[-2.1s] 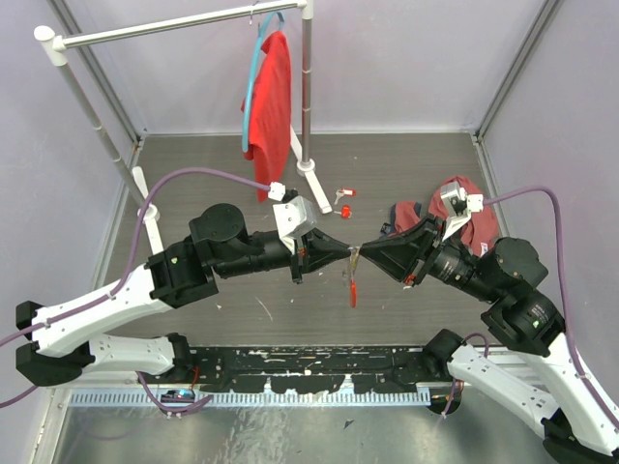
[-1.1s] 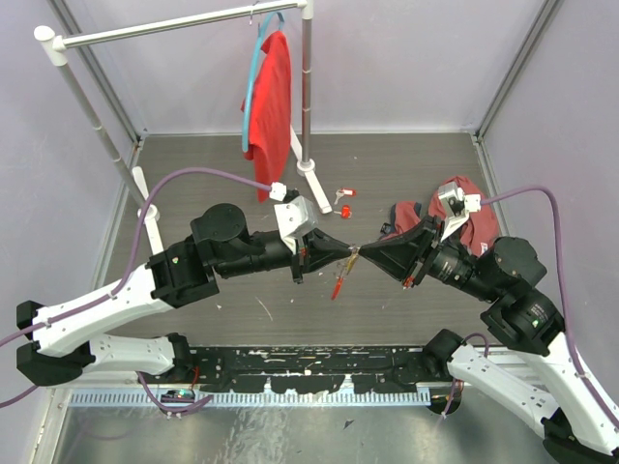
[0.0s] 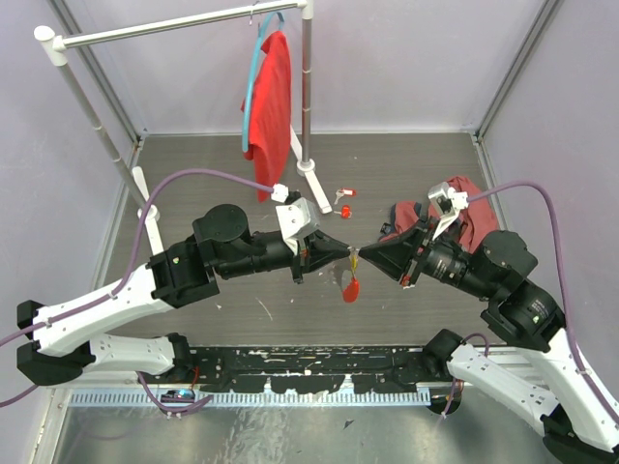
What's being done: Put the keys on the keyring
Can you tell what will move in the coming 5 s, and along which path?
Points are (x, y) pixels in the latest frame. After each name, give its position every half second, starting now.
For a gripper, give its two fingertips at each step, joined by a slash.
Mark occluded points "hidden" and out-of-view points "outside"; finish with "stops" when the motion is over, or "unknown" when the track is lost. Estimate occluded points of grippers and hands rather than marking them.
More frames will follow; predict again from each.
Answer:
metal key holder with red grip: (346, 277) (349, 281) (353, 287) (350, 292) (345, 299) (350, 297) (356, 290) (362, 285) (367, 281) (362, 288) (355, 294)
key with yellow tag: (354, 261) (356, 266) (358, 273) (356, 280) (352, 283) (354, 282) (361, 279) (369, 277) (377, 276) (371, 280) (365, 285)
robot's left gripper: (350, 250)/(350, 250) (352, 251)/(352, 251) (355, 262)/(355, 262) (356, 269)/(356, 269) (356, 269)/(356, 269) (356, 269)/(356, 269) (355, 256)/(357, 272) (345, 240)/(353, 275) (347, 249)/(351, 270) (353, 258)/(356, 271) (359, 261)/(360, 268)
robot's right gripper: (359, 249)/(359, 249) (369, 255)/(374, 245) (365, 269)/(368, 255) (364, 273)/(366, 258) (358, 269)/(358, 261) (357, 268)/(357, 264) (361, 260)/(361, 260) (366, 261)/(366, 261) (377, 264)/(377, 264) (370, 270)/(370, 270) (365, 275)/(365, 275)

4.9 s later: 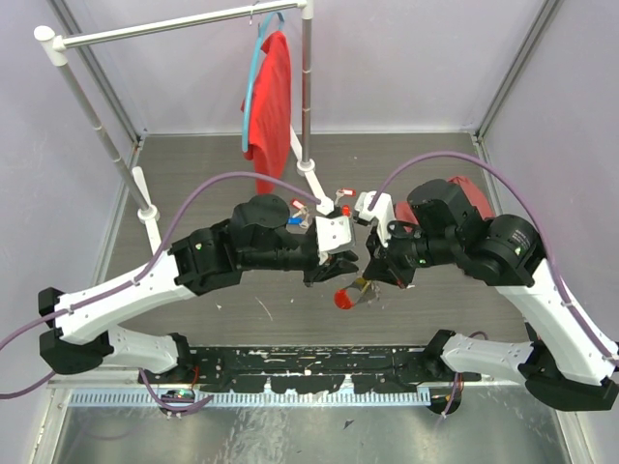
metal key holder with red grip: (355, 294) (355, 297) (351, 298) (353, 299) (351, 295) (344, 288) (342, 283) (345, 281) (349, 280) stops
key with yellow tag: (364, 284) (368, 289) (365, 288) (365, 288) (363, 283) (358, 275) (355, 268) stops
robot's left gripper: (358, 261)/(359, 268) (358, 270)/(358, 277) (359, 273)/(360, 280) (362, 274)/(362, 279) (362, 275)/(362, 275) (358, 269)/(358, 269) (350, 257)/(350, 257) (352, 252)/(352, 252) stops
robot's right gripper: (366, 275)/(366, 275) (366, 278)/(366, 278) (365, 277)/(365, 277) (365, 277)/(365, 277) (366, 277)/(366, 277) (371, 264)/(377, 253) (366, 268)/(375, 253) (367, 255)/(372, 242) (361, 250)/(363, 247) stops

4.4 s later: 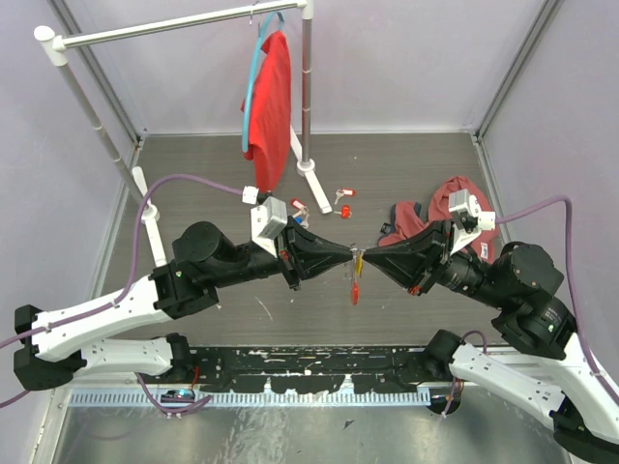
metal key holder with red grip: (353, 278) (352, 280) (352, 282) (351, 285) (351, 293) (356, 295) (350, 298) (356, 289) (358, 285) (365, 296) (369, 297)
key with yellow tag: (359, 264) (358, 266) (358, 269) (357, 272) (355, 279) (361, 282) (358, 283) (368, 280) stops
robot's left gripper: (353, 253)/(353, 253) (353, 253)/(353, 253) (353, 255)/(353, 255) (353, 257)/(353, 257) (357, 265)/(357, 265) (357, 264)/(357, 264) (357, 264)/(357, 264) (348, 250)/(351, 267) (352, 259)/(356, 277) (357, 261)/(359, 275) (363, 269)/(364, 278)
robot's right gripper: (363, 251)/(363, 251) (362, 252)/(362, 252) (357, 257)/(359, 253) (362, 264)/(366, 252) (359, 268)/(361, 257) (357, 271)/(358, 261) (357, 266)/(357, 266) (365, 263)/(365, 263) (364, 267)/(364, 267) (365, 272)/(365, 272) (365, 274)/(365, 274)

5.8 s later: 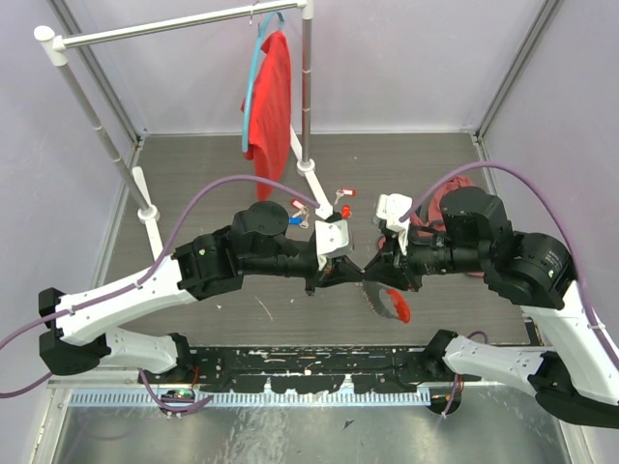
metal key holder with red grip: (385, 301) (381, 295) (380, 300) (378, 307) (372, 303) (364, 299) (368, 294) (372, 297) (366, 304) (370, 307) (368, 309)
robot's right gripper: (364, 276)/(365, 271) (379, 274)/(384, 263) (370, 277)/(374, 268) (366, 277)/(366, 276) (366, 274)/(366, 274) (370, 276)/(370, 276) (372, 280)/(372, 280) stops

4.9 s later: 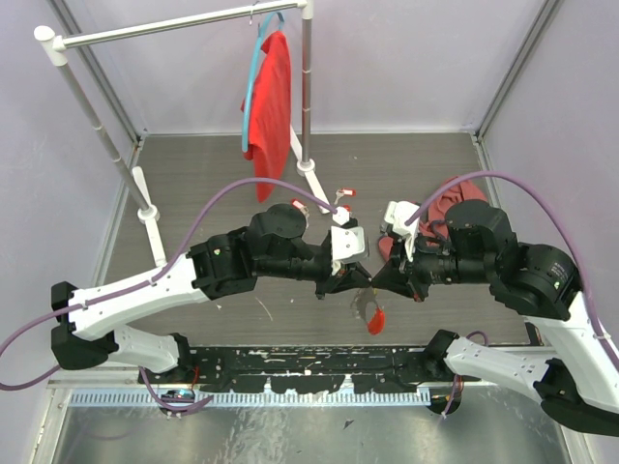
metal key holder with red grip: (368, 308) (372, 308) (372, 303) (362, 296) (355, 288) (353, 288) (354, 289) (357, 293) stops
key with yellow tag: (374, 292) (374, 288) (367, 281) (353, 272) (345, 266) (346, 265) (350, 270) (353, 270) (353, 271) stops
robot's left gripper: (372, 281)/(372, 283) (373, 282)/(373, 282) (365, 278)/(365, 278) (347, 270)/(347, 270) (340, 261)/(340, 261) (340, 261)/(340, 261) (343, 263)/(343, 263) (346, 265)/(346, 265) (348, 268)/(348, 268) stops
robot's right gripper: (371, 281)/(371, 281) (372, 281)/(375, 273) (375, 275)/(380, 266) (356, 255)/(360, 249) (345, 258)/(348, 254) (344, 261)/(346, 258) (347, 261)/(347, 261) (355, 258)/(355, 258) stops

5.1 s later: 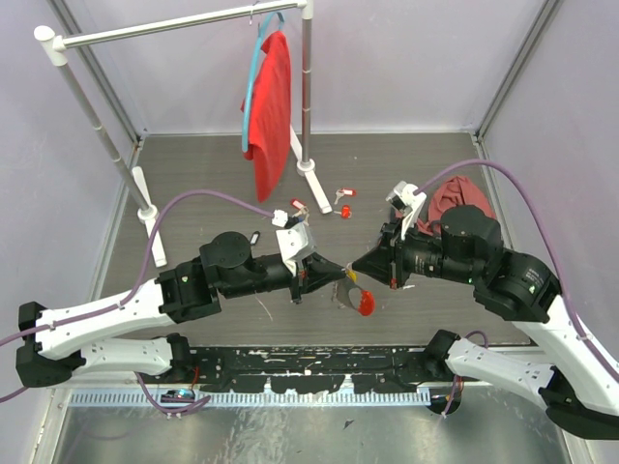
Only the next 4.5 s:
metal key holder with red grip: (353, 295) (350, 290) (346, 286) (343, 282) (342, 282) (343, 284) (345, 286) (338, 277) (330, 263) (330, 262)
key with yellow tag: (351, 276) (349, 273) (348, 271) (346, 269) (346, 267) (347, 267) (349, 271) (342, 265) (332, 257) (329, 264)
robot's left gripper: (346, 272)/(346, 272) (345, 273)/(345, 273) (341, 267)/(341, 267) (341, 261)/(341, 261) (340, 260)/(340, 260) (342, 264)/(342, 264) (343, 267)/(343, 267) (337, 259)/(337, 259) (328, 244)/(328, 244) (327, 261)/(327, 261)
robot's right gripper: (353, 263)/(353, 263) (354, 264)/(354, 264) (351, 263)/(351, 263) (346, 263)/(346, 263) (350, 260)/(350, 260) (351, 259)/(351, 259) (351, 260)/(353, 259) (367, 249)/(390, 236) (369, 253)/(400, 243) (360, 261)/(391, 252)

